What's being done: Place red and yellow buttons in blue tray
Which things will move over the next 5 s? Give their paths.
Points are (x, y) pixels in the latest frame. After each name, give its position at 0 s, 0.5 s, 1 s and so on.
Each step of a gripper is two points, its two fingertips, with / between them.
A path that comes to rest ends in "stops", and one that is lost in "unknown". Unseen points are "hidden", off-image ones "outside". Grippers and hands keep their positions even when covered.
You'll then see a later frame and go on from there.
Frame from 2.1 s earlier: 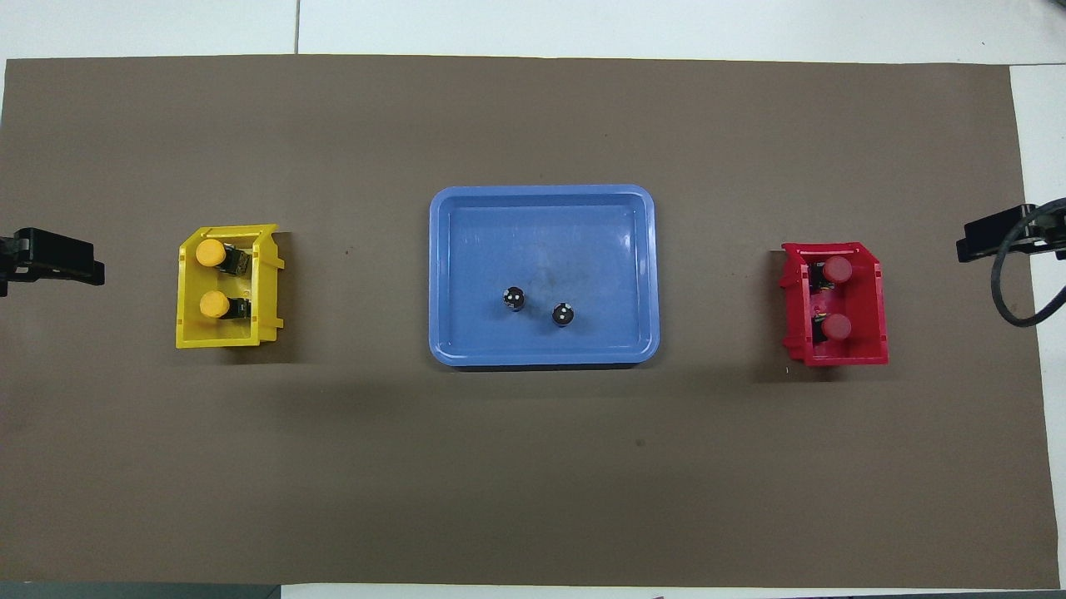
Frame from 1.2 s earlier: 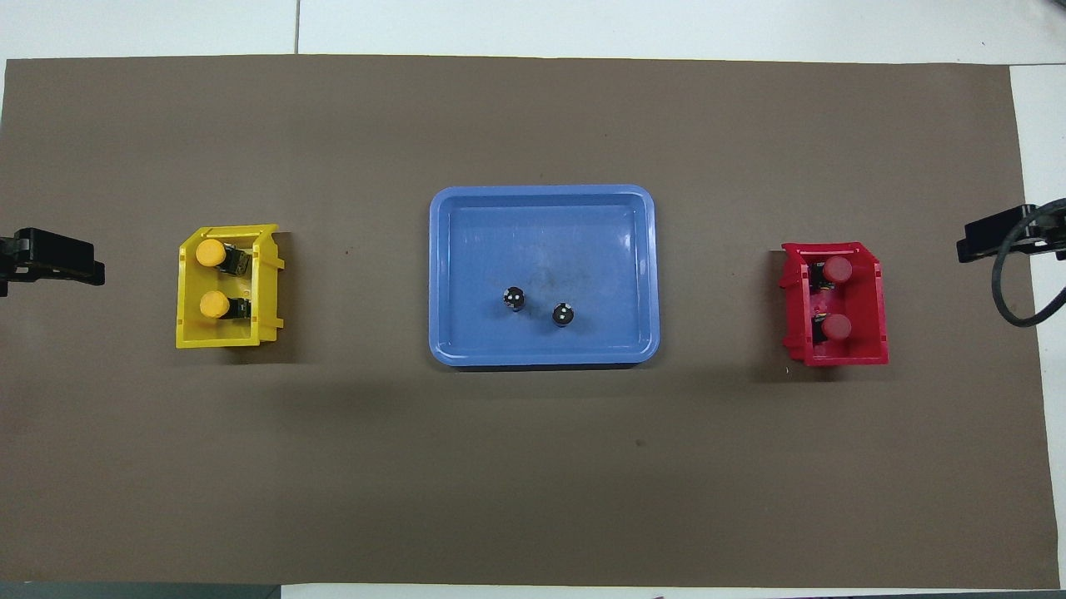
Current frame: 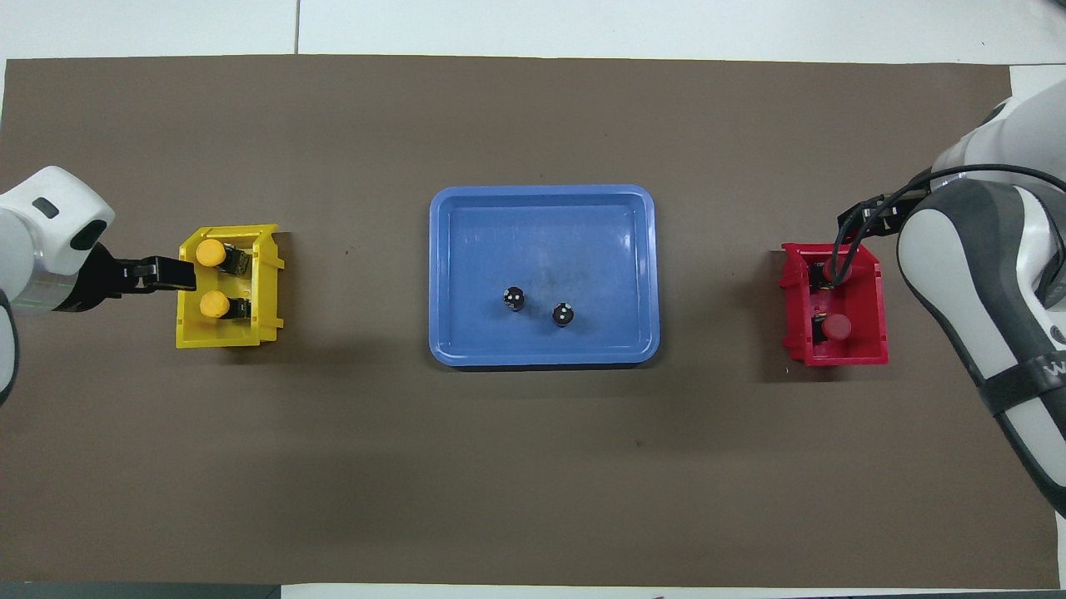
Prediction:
yellow push button: (223, 306) (223, 306) (223, 306) (223, 306) (223, 306) (222, 305) (208, 292) (213, 262) (362, 266) (408, 262) (462, 253)
red push button: (831, 271) (831, 271) (831, 271) (831, 271) (844, 257) (771, 206) hidden hidden hidden hidden (553, 240)
robot's left gripper: (185, 279)/(114, 286) (217, 279)/(154, 285) (227, 290)/(176, 295) (235, 295)/(184, 300) (237, 297)/(187, 302) (230, 300)/(202, 303) (205, 284)/(176, 287) (226, 244)/(192, 249) (393, 253)/(362, 259) (397, 250)/(367, 257) (461, 240)/(432, 247)
robot's right gripper: (900, 233)/(844, 236) (869, 259)/(821, 262) (860, 269)/(817, 272) (847, 273)/(820, 275) (868, 253)/(839, 255) (758, 196)/(727, 200) (585, 221)/(557, 227) (578, 215)/(551, 220) (568, 238)/(542, 242) (588, 226)/(533, 233) (751, 186)/(677, 187)

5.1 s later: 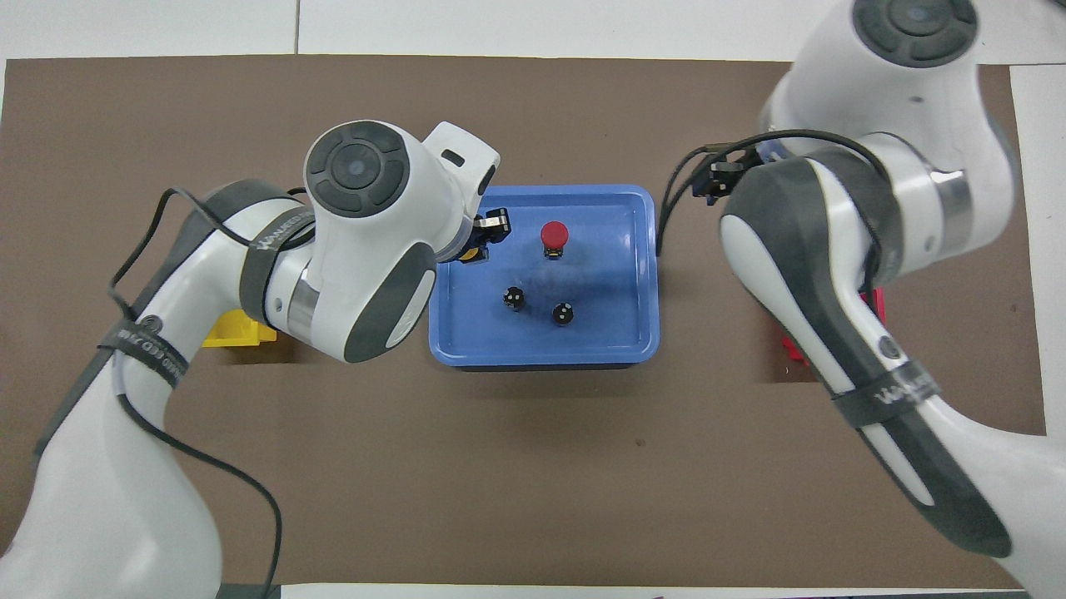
yellow push button: (473, 251) (498, 241) hidden hidden (503, 235) stops
yellow push button: hidden (222, 256) (222, 256) (222, 256) (222, 256) (222, 256) (222, 256) (222, 256) (222, 256) (217, 250) (240, 223)
red push button: hidden (831, 328) (831, 328) (831, 328) (831, 328) (831, 328) (831, 328) (831, 328) (836, 321) (822, 302) (744, 253)
robot's left gripper: (481, 238)/(452, 245) (504, 227)/(478, 233) (515, 227)/(482, 234) (500, 209)/(434, 225) (281, 208)/(209, 218) (244, 233)/(182, 241) (232, 238)/(181, 245) (229, 244)/(182, 250) (237, 243)/(197, 249) (232, 244)/(205, 248) (227, 196)/(196, 205)
robot's right gripper: (794, 199)/(719, 201) (881, 260)/(815, 266) (878, 288)/(829, 293) (857, 300)/(814, 306) (855, 315)/(812, 320) (858, 313)/(815, 319) (864, 316)/(823, 321) (859, 323)/(819, 329) (849, 323)/(823, 326) (875, 294)/(846, 299) (731, 236)/(699, 239)

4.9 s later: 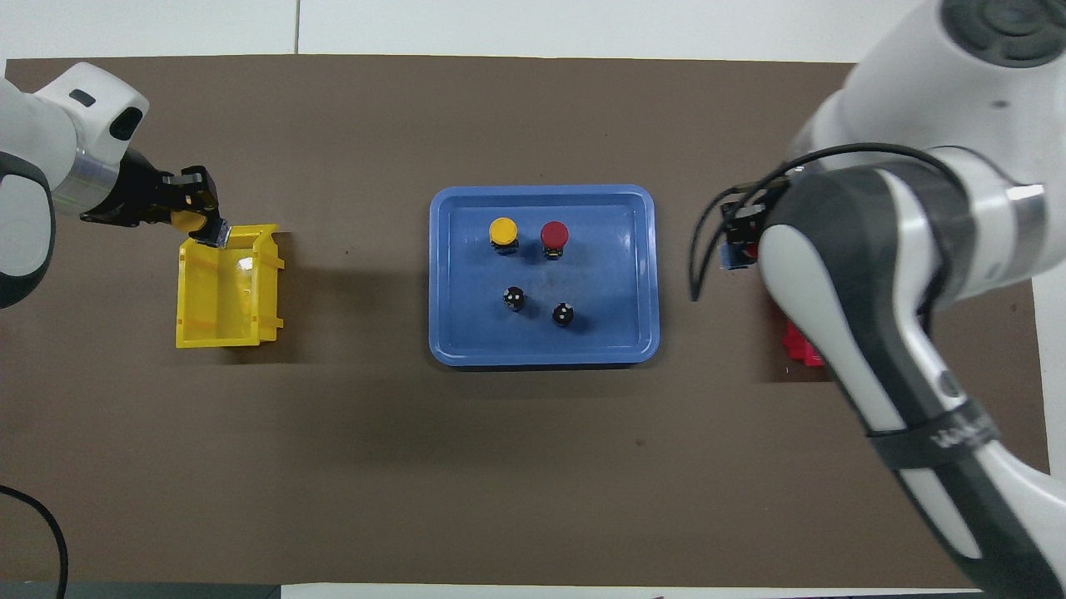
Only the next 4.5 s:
yellow push button: (200, 225) (378, 218) (436, 227) (469, 239) stops
red push button: (744, 253) hidden hidden hidden hidden (618, 235) stops
robot's left gripper: (207, 214)/(177, 221) (392, 197)/(365, 209) (451, 205)/(427, 218) (479, 219)/(456, 232) (474, 217)/(451, 229) (472, 219)/(447, 233) (484, 206)/(432, 236) (411, 201)/(346, 230) (168, 249)/(80, 257) (75, 286)/outside
robot's right gripper: (790, 241)/(758, 245) (617, 213)/(588, 215) (635, 208)/(608, 208) (635, 227)/(608, 228) (652, 221)/(596, 222) (791, 183)/(713, 174) (1009, 218)/(914, 209) (1050, 269)/(957, 256) stops

